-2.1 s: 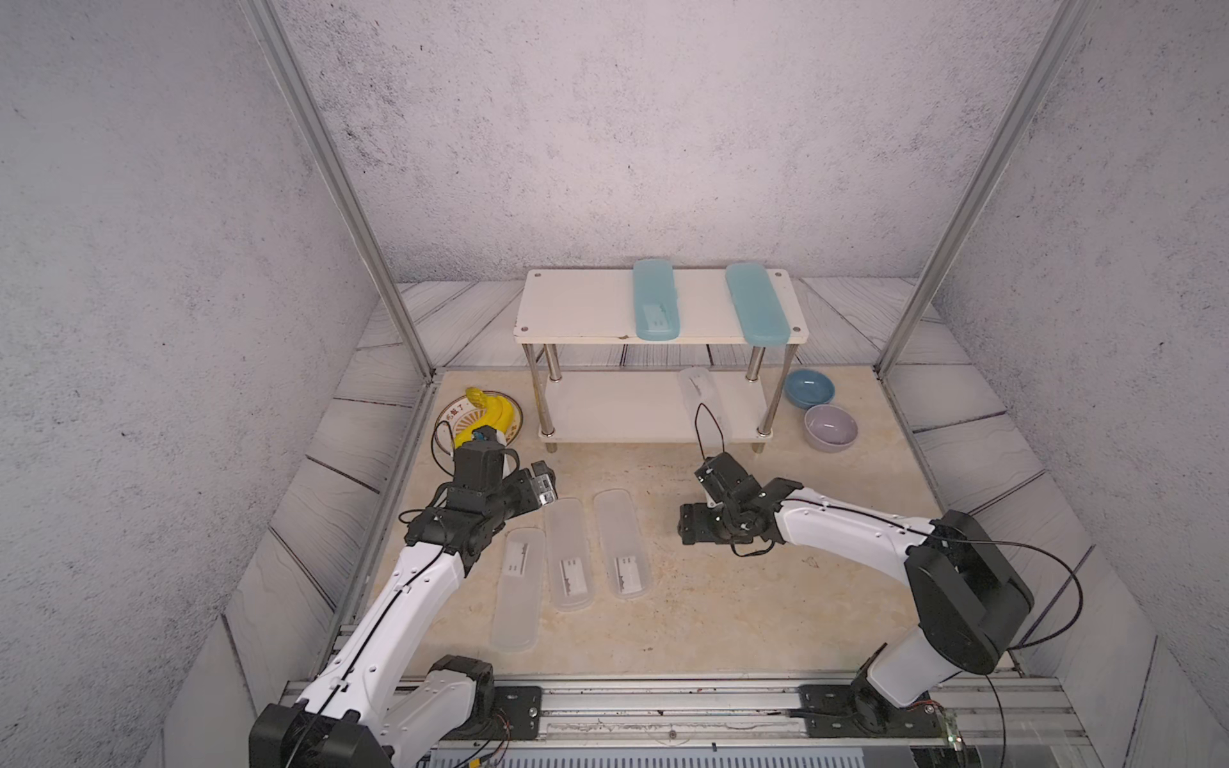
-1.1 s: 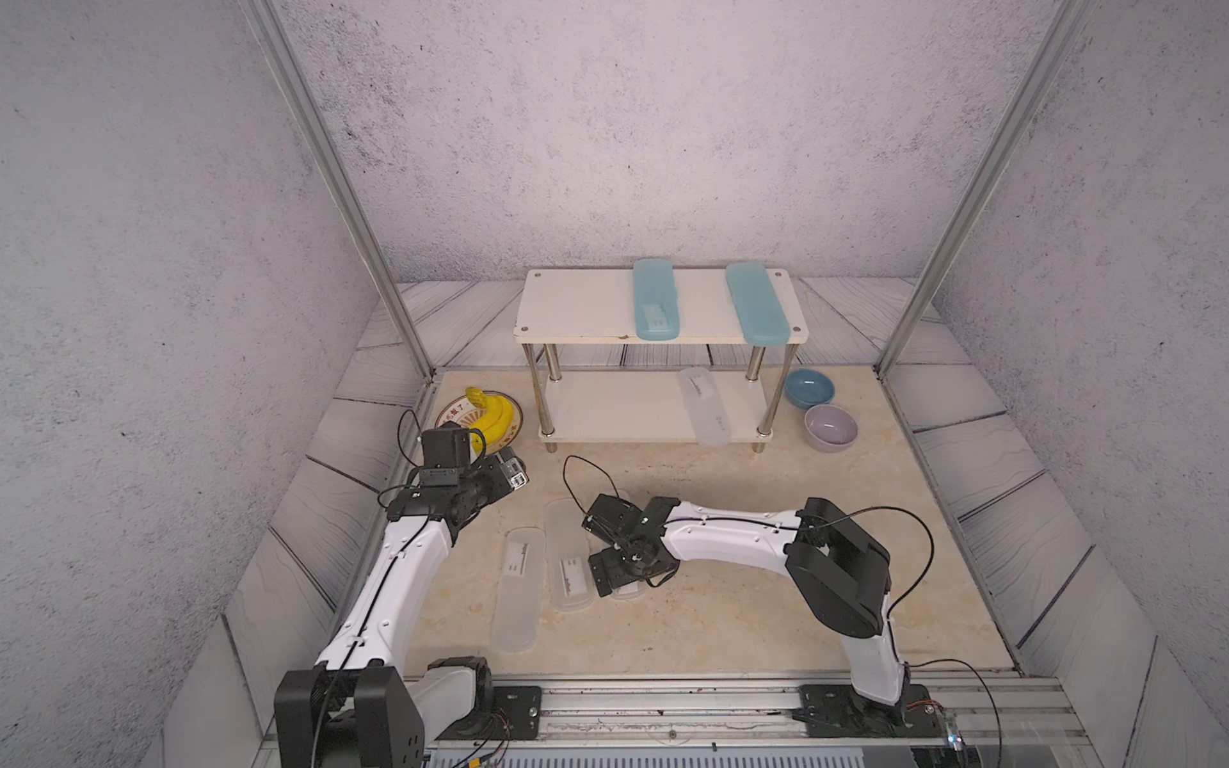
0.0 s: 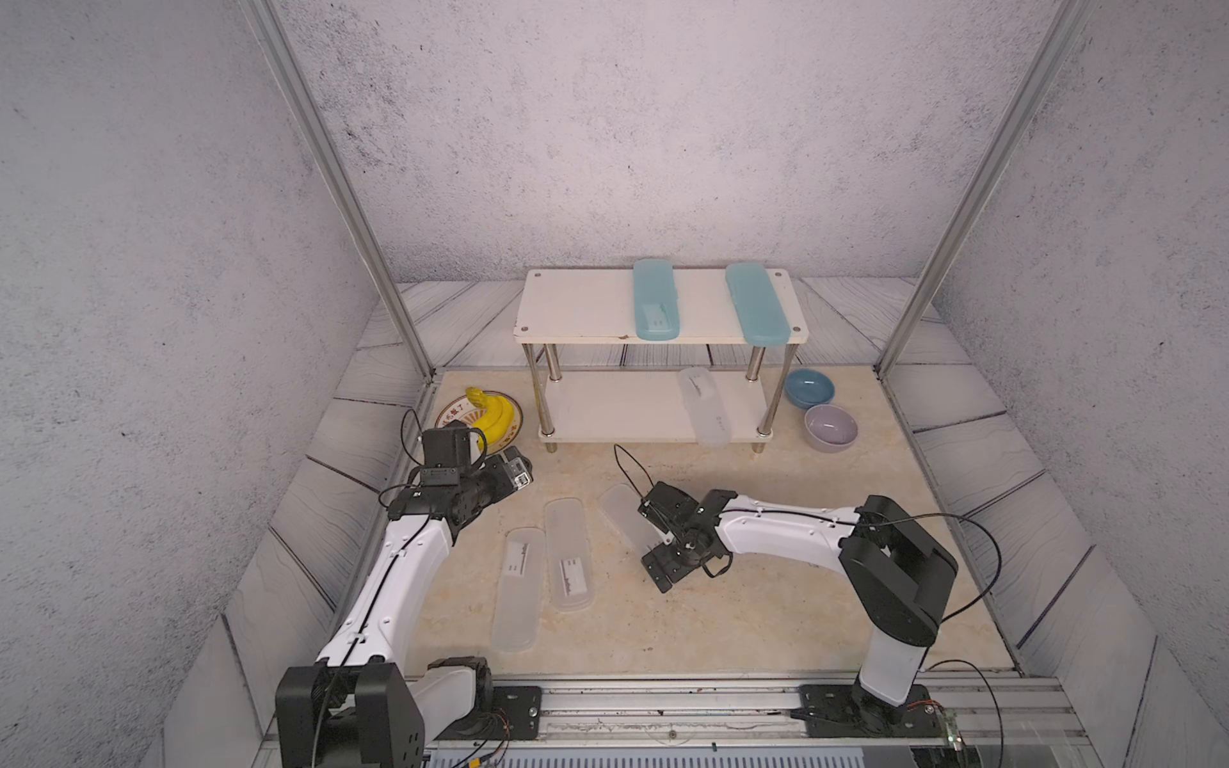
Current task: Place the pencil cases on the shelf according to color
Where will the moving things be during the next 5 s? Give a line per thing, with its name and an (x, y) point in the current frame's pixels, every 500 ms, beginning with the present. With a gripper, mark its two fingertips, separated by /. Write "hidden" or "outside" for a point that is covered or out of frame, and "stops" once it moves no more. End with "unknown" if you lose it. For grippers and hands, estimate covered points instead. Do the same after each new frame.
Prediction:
translucent white pencil case: (639, 532) (639, 532) (646, 523) (664, 483) (659, 436) (653, 422) (653, 422) (653, 422) (653, 422) (649, 405) (649, 404)
right gripper: (663, 588)/(645, 561) (664, 588)/(647, 561) (669, 582)/(655, 553) (674, 552)/(666, 520) (645, 488)/(645, 457) (636, 468)/(638, 440) (643, 463)/(643, 432) (676, 505)/(678, 472) (645, 492)/(649, 465) (639, 463)/(647, 436) (646, 463)/(658, 439)

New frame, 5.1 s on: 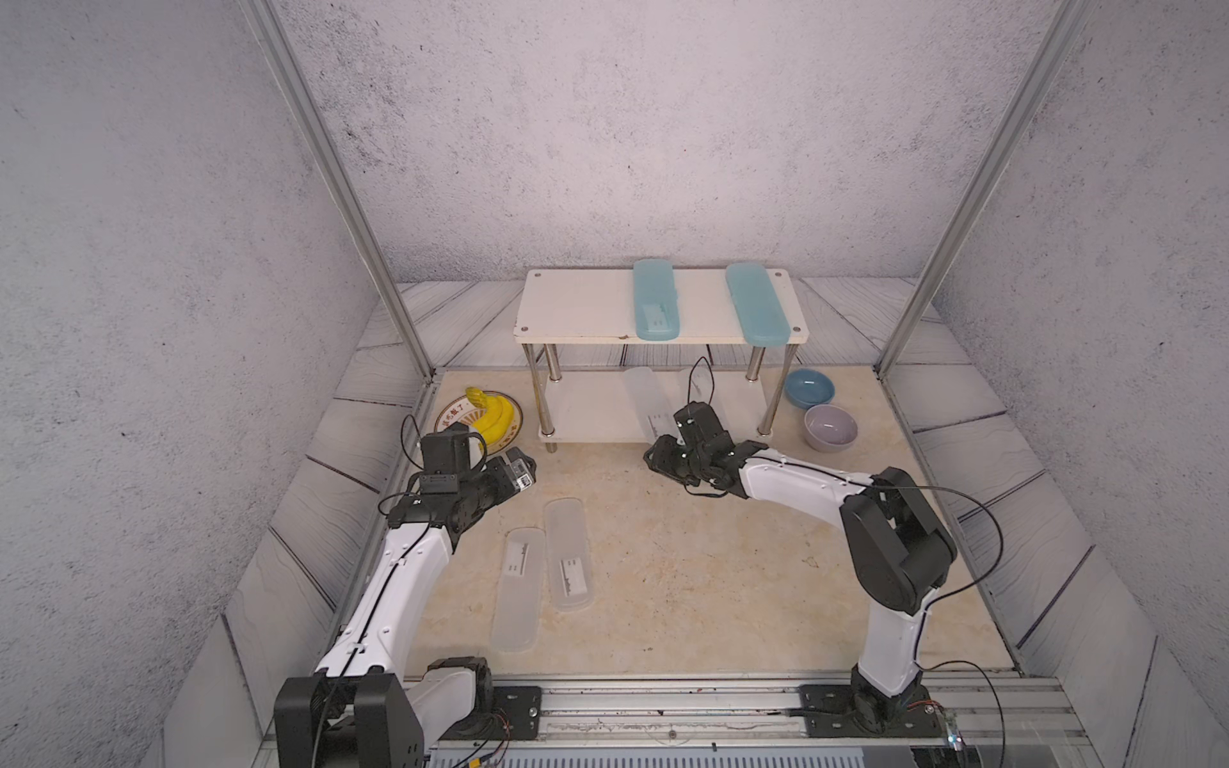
translucent white pencil case: (568, 553) (568, 553) (568, 553) (568, 553) (584, 545) (608, 533) (674, 530) (721, 533) (739, 536) stops
translucent white pencil case: (519, 588) (519, 588) (519, 588) (519, 588) (519, 588) (519, 588) (522, 587) (547, 576) (574, 557) (582, 551) (582, 551)
left gripper: (532, 476)/(519, 453) (526, 481)/(512, 456) (515, 491)/(500, 466) (489, 498)/(472, 475) (487, 508)/(469, 485) (488, 519)/(470, 496) (528, 548)/(514, 524) (564, 560)/(555, 535) (595, 550)/(591, 523) (595, 543)/(591, 515) (579, 532)/(574, 503)
right gripper: (647, 463)/(661, 440) (658, 502)/(661, 473) (617, 548)/(614, 513) (571, 569)/(562, 536) (572, 577)/(563, 544) (593, 573)/(585, 540) (660, 574)/(653, 541) (706, 576)/(702, 542) (725, 576)/(723, 541) stops

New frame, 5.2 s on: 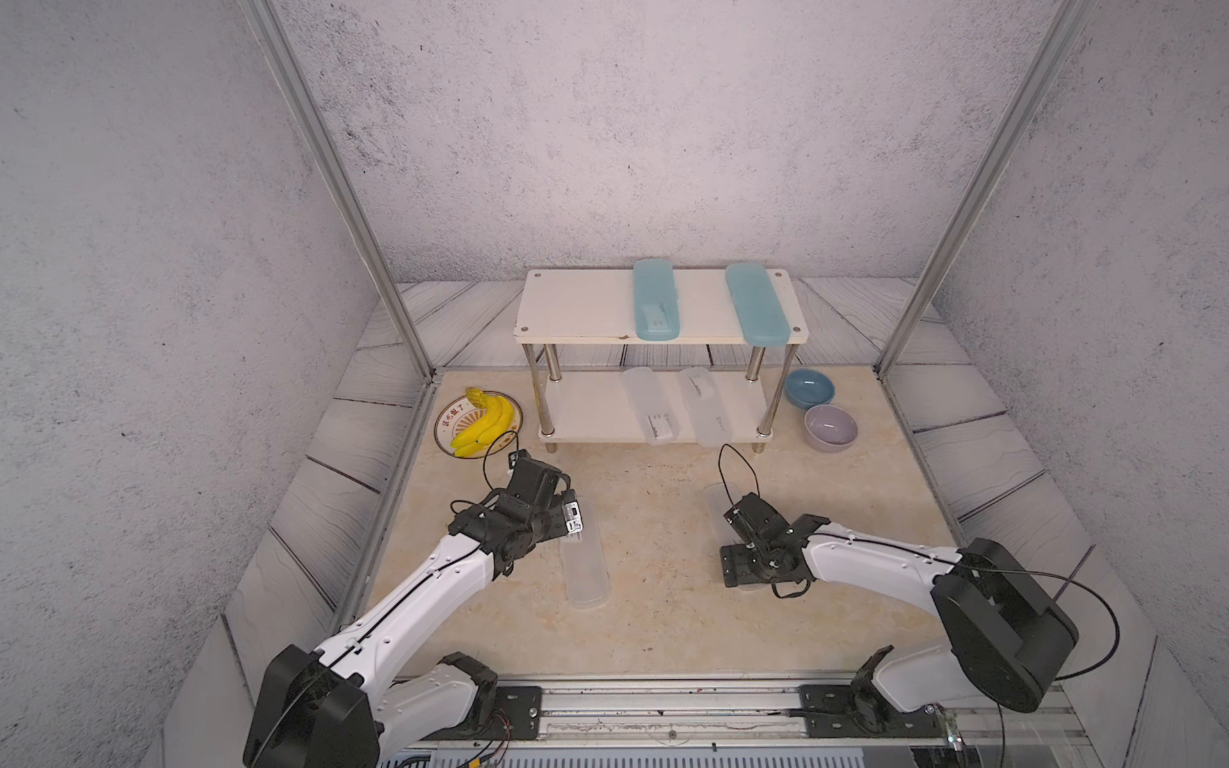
translucent white pencil case: (739, 536) (725, 515) (650, 477) (607, 450) (606, 419) (607, 417) (607, 417) (607, 417) (607, 413) stops
left gripper: (574, 528)/(568, 499) (549, 499)/(538, 469) (525, 490)/(512, 461) (527, 493)/(513, 464) (533, 497)/(522, 468) (540, 497)/(528, 471) (547, 497)/(534, 472) (549, 504)/(536, 479) stops
right gripper: (726, 582)/(724, 549) (713, 571)/(710, 536) (644, 531)/(642, 498) (599, 501)/(598, 471) (592, 465)/(592, 435) (593, 459)/(593, 428) (601, 467)/(601, 437) (621, 505)/(619, 474) (607, 493)/(607, 465) (593, 468)/(593, 442) (604, 481)/(602, 452)

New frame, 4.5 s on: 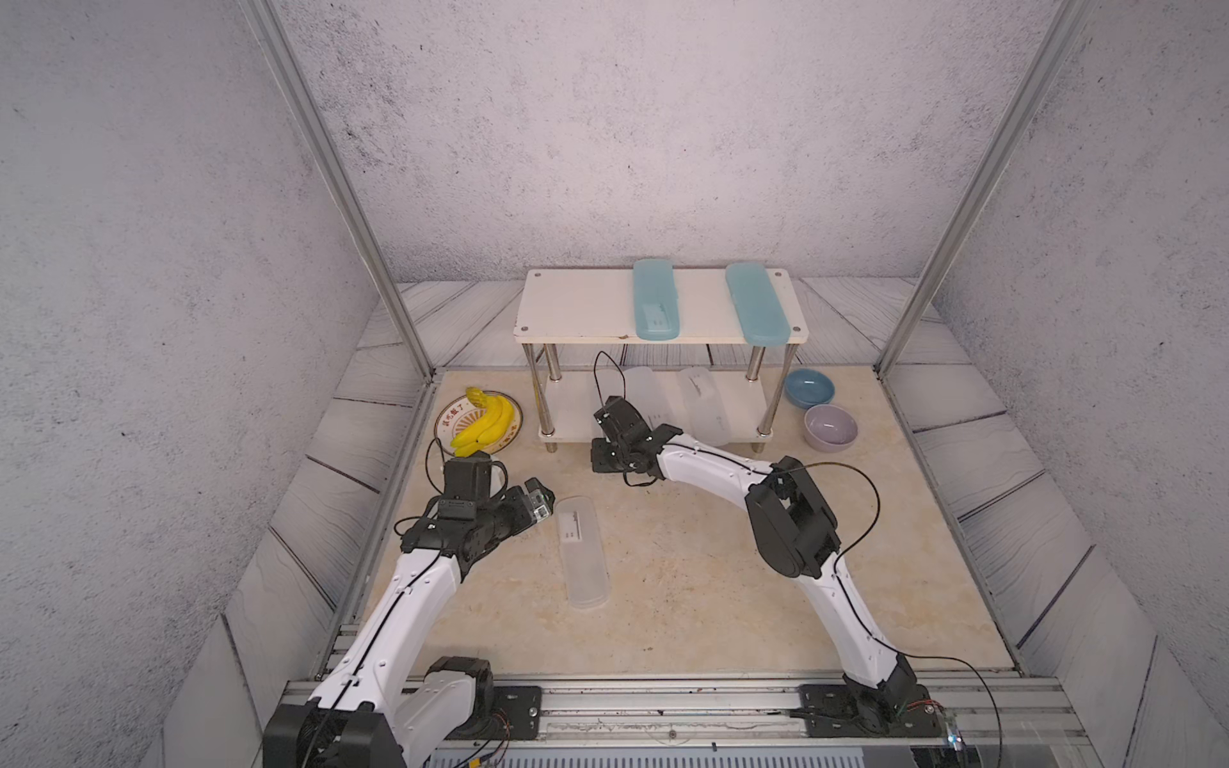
left gripper: (551, 509)/(538, 482) (551, 513)/(538, 488) (568, 530)/(557, 504) (574, 529)/(563, 502) (573, 526)/(562, 498) (572, 526)/(561, 497) (570, 524)/(559, 495) (570, 524)/(559, 495) (570, 528)/(559, 500) (578, 544)/(569, 519) (596, 555)/(590, 531)
right gripper: (593, 468)/(593, 442) (604, 481)/(602, 452) (669, 525)/(667, 493) (711, 485)/(718, 458) (702, 452)/(713, 428) (680, 434)/(693, 413) (674, 430)/(688, 407) (659, 432)/(672, 409) (647, 434)/(659, 411) (686, 479)/(695, 453) (723, 524)/(731, 497)

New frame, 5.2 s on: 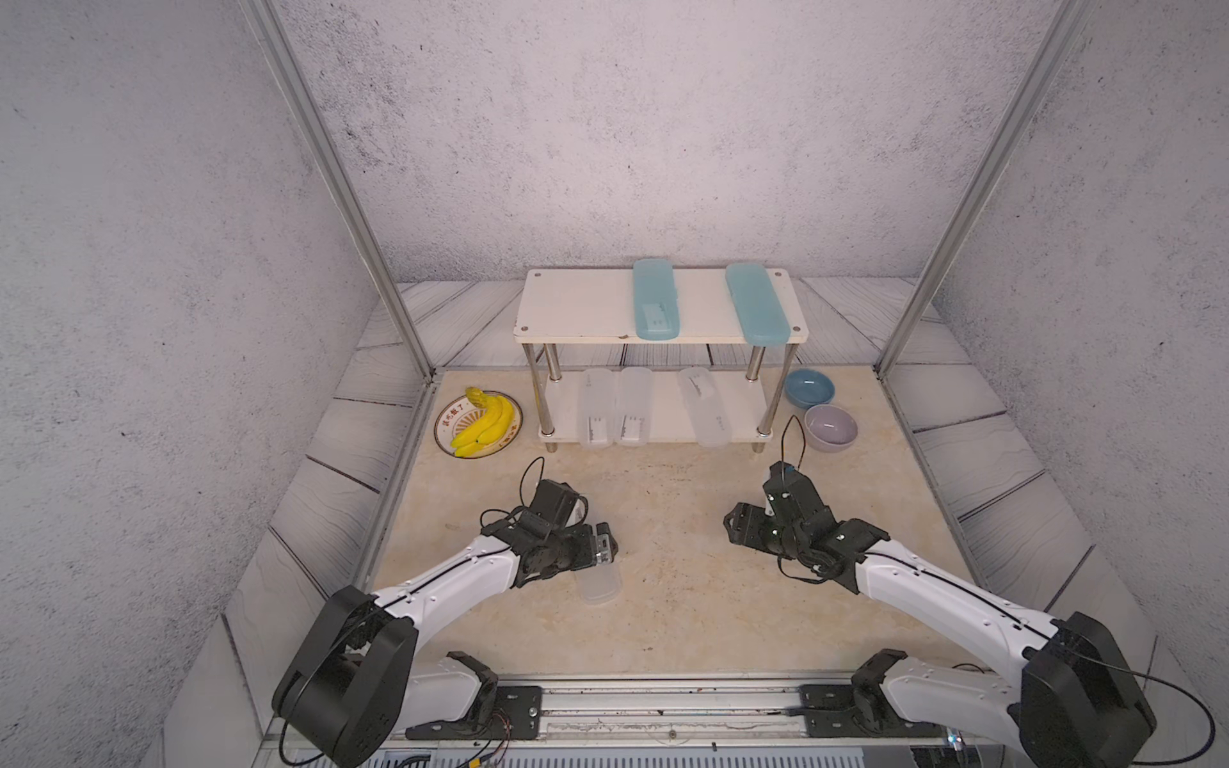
translucent white pencil case: (593, 547) (595, 545) (595, 545) (595, 545) (604, 541) (647, 508) (675, 438) (672, 425) stops
left gripper: (614, 553)/(607, 528) (609, 520)/(603, 492) (519, 488)/(505, 463) (489, 472)/(473, 447) (492, 472)/(476, 447) (492, 472)/(477, 447) (496, 472)/(481, 447) (500, 470)/(484, 447) stops
right gripper: (728, 536)/(735, 507) (672, 549)/(672, 516) (586, 589)/(576, 555) (577, 597)/(565, 564) (590, 594)/(578, 562) (635, 565)/(628, 533) (663, 484)/(663, 454) (658, 462)/(658, 432) (653, 458)/(653, 425) (668, 476)/(668, 444) (690, 503)/(691, 471)

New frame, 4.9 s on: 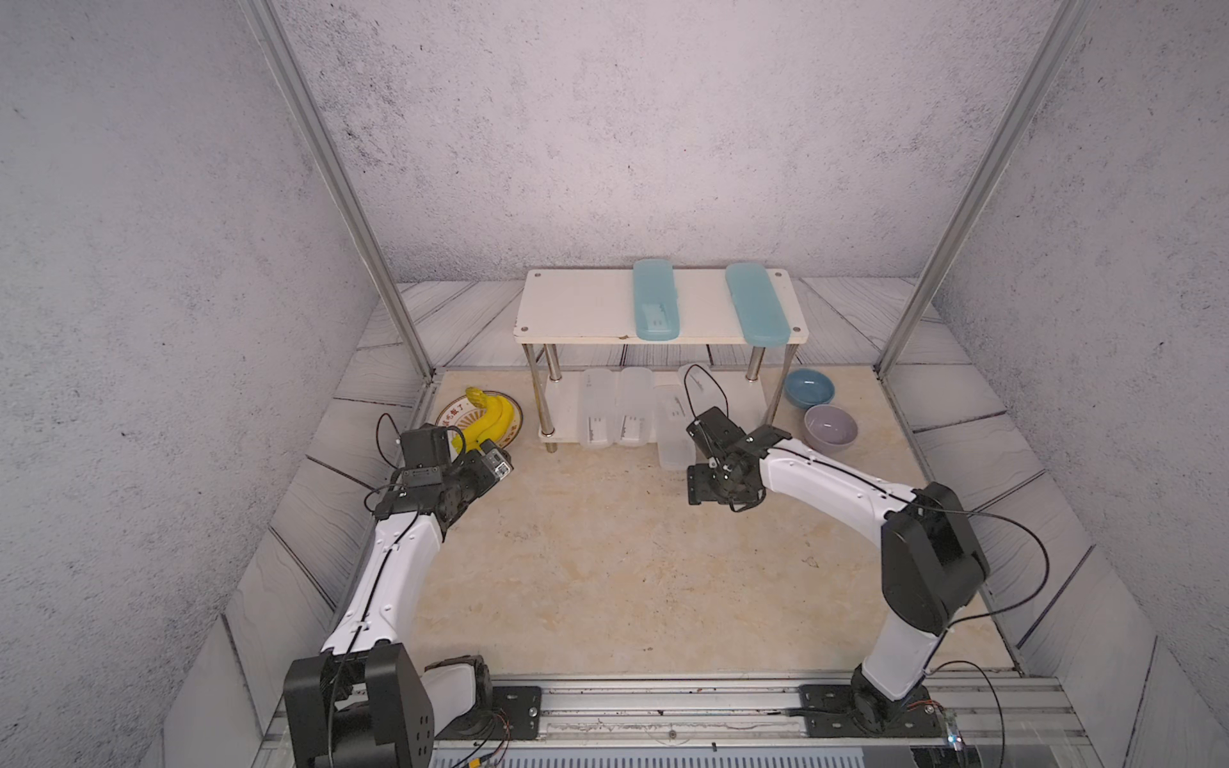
left gripper: (505, 468)/(490, 445) (508, 469)/(493, 446) (517, 470)/(503, 447) (524, 473)/(511, 449) (520, 479)/(506, 454) (503, 488)/(492, 462) (504, 499)/(497, 472) (511, 510)/(509, 481) stops
right gripper: (691, 501)/(691, 468) (685, 504)/(687, 473) (663, 478)/(667, 449) (656, 468)/(659, 438) (664, 476)/(665, 445) (702, 493)/(703, 462) (775, 488)/(777, 459) (824, 489)/(827, 460) (806, 496)/(810, 469) stops

